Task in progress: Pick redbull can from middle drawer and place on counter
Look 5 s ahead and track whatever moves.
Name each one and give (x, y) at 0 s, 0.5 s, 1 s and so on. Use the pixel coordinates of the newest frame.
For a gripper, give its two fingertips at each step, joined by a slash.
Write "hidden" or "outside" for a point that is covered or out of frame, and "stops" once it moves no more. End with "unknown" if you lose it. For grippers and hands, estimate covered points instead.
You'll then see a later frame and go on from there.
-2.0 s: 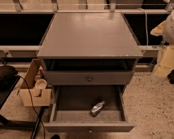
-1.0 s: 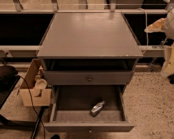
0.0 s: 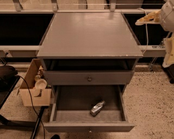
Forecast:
robot gripper: (136, 24)/(164, 66) (132, 37)/(164, 76) (127, 55)/(165, 89) (124, 62)/(160, 93) (120, 69)/(155, 98) (116, 75)/(149, 102) (110, 80)/(140, 105) (104, 84)/(130, 107) (103, 86)/(129, 108) (103, 87)/(128, 109) (102, 89)/(125, 110)

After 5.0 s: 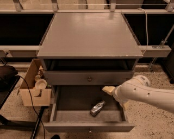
robot gripper: (102, 89)/(125, 110) (102, 89)/(122, 110) (101, 89)/(119, 110) (101, 90)/(119, 111) (100, 93)/(118, 113) (97, 94)/(116, 114) (94, 96)/(113, 115) (91, 97)/(110, 115) (90, 98)/(109, 115) stops

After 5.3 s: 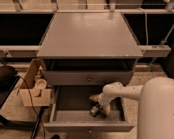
silver redbull can: (98, 108) (98, 108) (98, 108) (98, 108) (98, 108) (98, 108) (99, 107) (101, 106) (102, 105) (101, 105) (100, 105)
robot gripper: (89, 98)/(107, 115) (90, 100)/(106, 115) (93, 103)/(103, 112) (95, 104)/(102, 111) (95, 104)/(102, 111) (95, 104)/(103, 111) (96, 103)/(104, 110) (98, 101)/(105, 109) (100, 100)/(107, 109) (99, 99)/(106, 109) (97, 99)/(105, 108)

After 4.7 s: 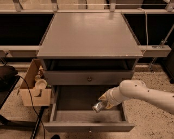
silver redbull can: (101, 105) (100, 105) (97, 103) (97, 102) (97, 98) (97, 86) (97, 74) (99, 60) (100, 47) (98, 44) (96, 42)
robot gripper: (98, 99)/(106, 109) (97, 99)/(105, 108) (93, 96)/(103, 105) (93, 95)/(103, 104) (93, 91)/(103, 100) (93, 79)/(103, 89) (94, 67)/(104, 77) (95, 52)/(105, 64) (97, 40)/(106, 52) (95, 38)/(104, 49) (94, 35)/(101, 47)

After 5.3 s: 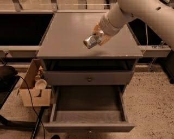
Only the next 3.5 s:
silver redbull can: (95, 40) (95, 41) (96, 42) (97, 43) (98, 43) (98, 44) stops
robot gripper: (92, 34)/(100, 45) (93, 35)/(101, 45) (94, 37)/(101, 46) (96, 37)/(102, 47) (96, 38)/(102, 48) (97, 39)/(102, 49) stops

